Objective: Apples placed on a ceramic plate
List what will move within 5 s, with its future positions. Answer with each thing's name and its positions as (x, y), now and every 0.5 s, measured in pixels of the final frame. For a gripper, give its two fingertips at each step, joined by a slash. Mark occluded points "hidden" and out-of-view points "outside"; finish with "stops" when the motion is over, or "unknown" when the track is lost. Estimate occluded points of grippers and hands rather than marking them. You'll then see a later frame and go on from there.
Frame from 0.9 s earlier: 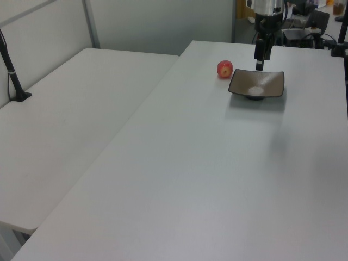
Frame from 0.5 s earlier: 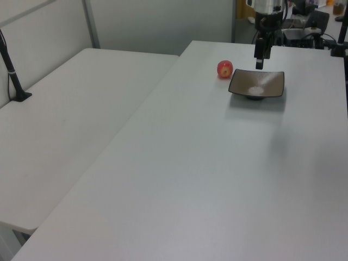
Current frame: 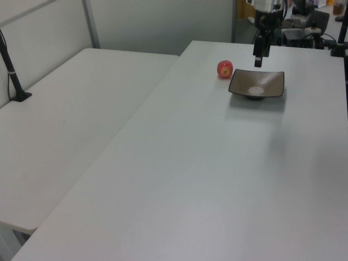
red apple: (225, 69) (225, 69) (225, 69) (225, 69) (225, 69) (225, 69) (225, 69) (226, 69) (225, 68) (229, 52) (242, 53)
gripper: (265, 58)/(258, 67) (252, 49)/(238, 55) (246, 38)/(228, 39) (249, 40)/(230, 38) (244, 50)/(225, 48) (239, 59)/(221, 57) (237, 61)/(219, 60) (235, 66)/(218, 65) (231, 67)/(218, 67) (233, 48)/(220, 47) (251, 51)/(238, 53)

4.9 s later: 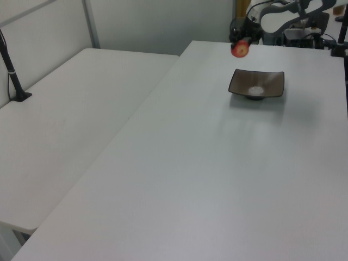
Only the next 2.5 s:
red apple: (240, 48) (248, 66) (256, 83) (263, 81) (257, 83) (254, 83)
gripper: (246, 47)/(233, 47) (258, 64)/(242, 69) (262, 64)/(245, 71) (274, 55)/(263, 66) (262, 59)/(253, 70) (258, 65)/(250, 75)

